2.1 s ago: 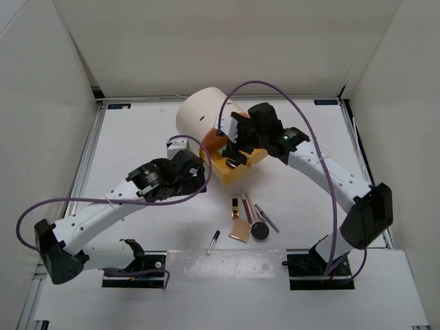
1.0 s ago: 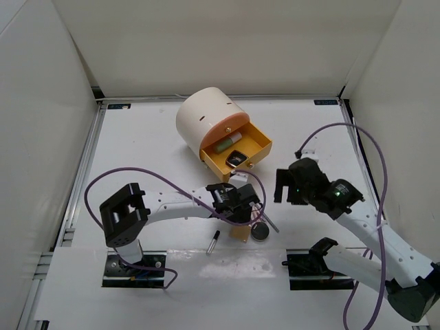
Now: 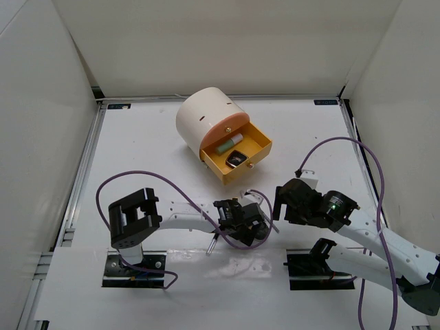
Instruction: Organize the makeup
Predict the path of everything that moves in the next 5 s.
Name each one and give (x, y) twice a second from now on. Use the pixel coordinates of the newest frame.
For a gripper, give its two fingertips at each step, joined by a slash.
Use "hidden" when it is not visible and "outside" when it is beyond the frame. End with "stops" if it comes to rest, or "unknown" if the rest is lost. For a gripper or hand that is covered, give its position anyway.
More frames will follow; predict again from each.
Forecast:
round black-lidded jar: (260, 231) (260, 231) (260, 231) (260, 231) (260, 231) (260, 231) hidden hidden hidden hidden (232, 151)
robot's left gripper: (229, 227)/(249, 238) (225, 228)/(241, 238) (227, 166)/(247, 171) (230, 144)/(249, 148) (228, 144)/(251, 150) (198, 160)/(224, 163) (179, 185)/(205, 185) (178, 181)/(204, 180) (165, 153)/(189, 149) (156, 112)/(178, 109) (178, 95)/(196, 99)
robot's right gripper: (274, 214)/(299, 218) (276, 213)/(301, 216) (273, 209)/(298, 212) (271, 210)/(296, 213) (260, 225)/(284, 220) (247, 233)/(269, 227) (250, 237)/(267, 232) (245, 229)/(261, 222) (233, 158)/(250, 151) (225, 152)/(242, 143) (242, 145)/(262, 136)

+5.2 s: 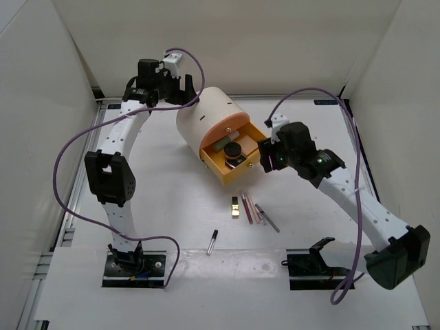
cream rounded drawer organizer: (212, 124) (211, 122) (207, 116) (209, 113) (213, 112) (216, 110) (218, 110) (219, 110) (220, 109) (224, 110) (229, 112)
yellow drawer: (236, 152) (233, 148) (228, 138) (228, 135) (229, 133) (227, 128) (229, 126) (230, 126) (230, 125) (231, 127) (234, 129)
tan square compact: (247, 145) (243, 141) (236, 131) (238, 126) (242, 122) hidden hidden hidden hidden hidden hidden
round black-lidded jar: (232, 151) (230, 146) (225, 135) (227, 130) (231, 126) hidden hidden hidden hidden hidden hidden
robot's left gripper: (181, 94)/(199, 99) (187, 95)/(202, 102) (185, 91)/(200, 98) (187, 88)/(201, 97) (193, 86)/(204, 96) (197, 85)/(208, 96) (198, 85)/(209, 96) (198, 85)/(209, 96) (198, 85)/(209, 97) (198, 85)/(209, 97) (189, 98)/(201, 108)
robot's right gripper: (260, 162)/(275, 155) (251, 174)/(259, 168) (233, 157)/(242, 152) (245, 148)/(252, 143) (244, 143)/(248, 137) (228, 132)/(238, 122) (239, 143)/(251, 133) (237, 139)/(248, 131) (235, 136)/(240, 132) (236, 137)/(238, 135) (238, 155)/(238, 155)

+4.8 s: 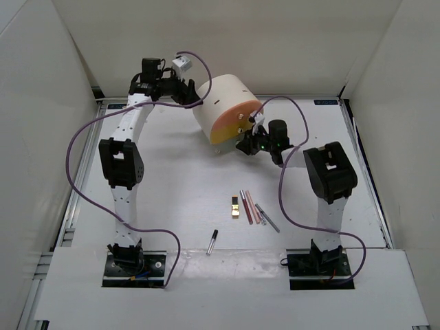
gray-green drawer: (234, 140) (235, 142) (235, 142) (235, 140) (238, 146) (239, 150) stops
robot's left gripper: (192, 92)/(203, 102) (187, 102)/(200, 111) (186, 105)/(199, 113) (185, 105)/(197, 113) (184, 107)/(197, 115) (176, 109)/(192, 114) (181, 150)/(201, 150) (191, 189)/(213, 191) (191, 201)/(213, 205) (192, 220)/(214, 226) (199, 233)/(218, 240)
robot's right gripper: (236, 146)/(239, 144) (239, 167)/(243, 165) (233, 144)/(244, 141) (236, 142)/(238, 141) (241, 161)/(245, 159) (237, 175)/(252, 170) (261, 202)/(272, 201) (270, 223)/(281, 222) (271, 219)/(271, 219) (275, 192)/(275, 192) (254, 150)/(254, 150)

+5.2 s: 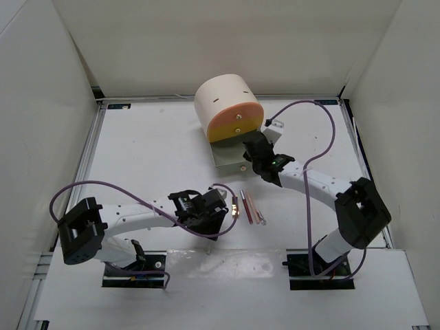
clear tube with black cap: (212, 242) (212, 242) (213, 237) (216, 222) hidden hidden hidden (238, 140) stops
thin silver makeup tool: (260, 216) (260, 216) (260, 216) (260, 216) (260, 216) (260, 216) (260, 216) hidden hidden (236, 152) (241, 150)
robot's left gripper: (202, 232)/(217, 238) (204, 237)/(214, 241) (215, 238)/(218, 240) (223, 201)/(227, 204) (228, 145)/(232, 148) (226, 134)/(244, 150) (218, 172)/(239, 184) (209, 188)/(231, 197) (206, 195)/(228, 204) (218, 203)/(239, 212) (226, 209)/(241, 215)
robot's right gripper: (250, 147)/(252, 148) (247, 140)/(261, 146) (302, 152)/(317, 165) (303, 164)/(325, 178) (288, 184)/(311, 192) (272, 197)/(294, 198) (261, 217)/(275, 213) (262, 216)/(265, 215) (260, 184)/(260, 184) (239, 151)/(256, 148) (262, 164)/(285, 164)

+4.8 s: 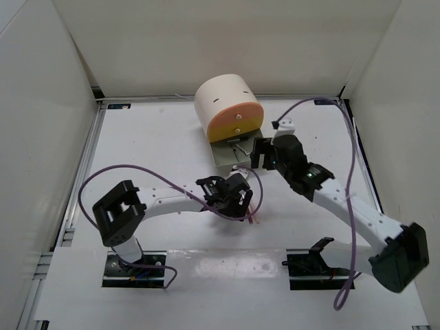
black and gold lipstick: hidden (234, 206) hidden (246, 148) (243, 152) stops
peach makeup pencil: (252, 207) (258, 207) (275, 208) (290, 211) (304, 216) (318, 217) (306, 217) (288, 203) (271, 164) (247, 158) (239, 164)
red lip gloss with silver cap: (246, 207) (250, 207) (258, 207) (260, 206) (256, 206) (253, 206) (251, 206) (247, 206) (241, 206) stops
robot's left gripper: (222, 207)/(242, 215) (232, 208)/(238, 210) (236, 173)/(243, 175) (238, 136)/(250, 140) (228, 135)/(250, 144) (217, 139)/(241, 148) (208, 142)/(232, 150) (205, 151)/(228, 157) (196, 176)/(219, 182) (197, 193)/(219, 196) (204, 193)/(226, 197)
robot's right gripper: (251, 154)/(273, 153) (269, 177)/(292, 178) (272, 200)/(289, 200) (275, 204)/(287, 206) (281, 202)/(295, 206) (306, 198)/(325, 213) (302, 202)/(310, 207) (296, 202)/(296, 202) (281, 142)/(281, 142) (248, 131)/(259, 140) (274, 122)/(292, 136)

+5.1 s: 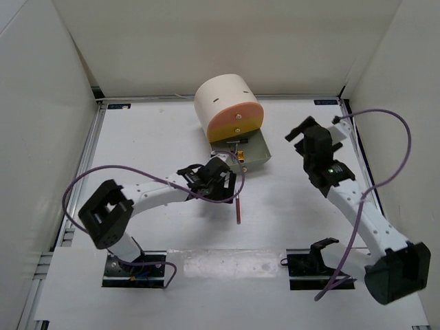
gray-green drawer: (239, 151) (239, 151) (239, 151) (240, 151) (240, 152) (240, 152) (240, 152) (240, 152) (240, 151) (237, 144) (235, 140)
peach makeup pencil: (239, 165) (239, 165) (239, 165) hidden hidden hidden hidden hidden hidden (237, 152) hidden
red lip gloss with silver cap: (238, 206) (237, 206) (238, 200) (247, 176) hidden (236, 148) (236, 148) (236, 148) (236, 147) (233, 142) (230, 140)
robot's left gripper: (211, 195)/(232, 199) (231, 203)/(242, 205) (235, 203)/(237, 204) (248, 146)/(251, 148) (236, 131)/(251, 148) (203, 73)/(226, 83) (199, 75)/(215, 84) (198, 66)/(209, 76) (205, 78)/(212, 88) stops
robot's right gripper: (294, 130)/(312, 146) (315, 160)/(334, 177) (317, 164)/(337, 181) (317, 166)/(337, 183) (310, 169)/(331, 184) (281, 174)/(305, 178) (265, 187)/(288, 186) (249, 189)/(269, 184) (236, 171)/(247, 169) (239, 160)/(243, 159) (227, 142)/(241, 141)

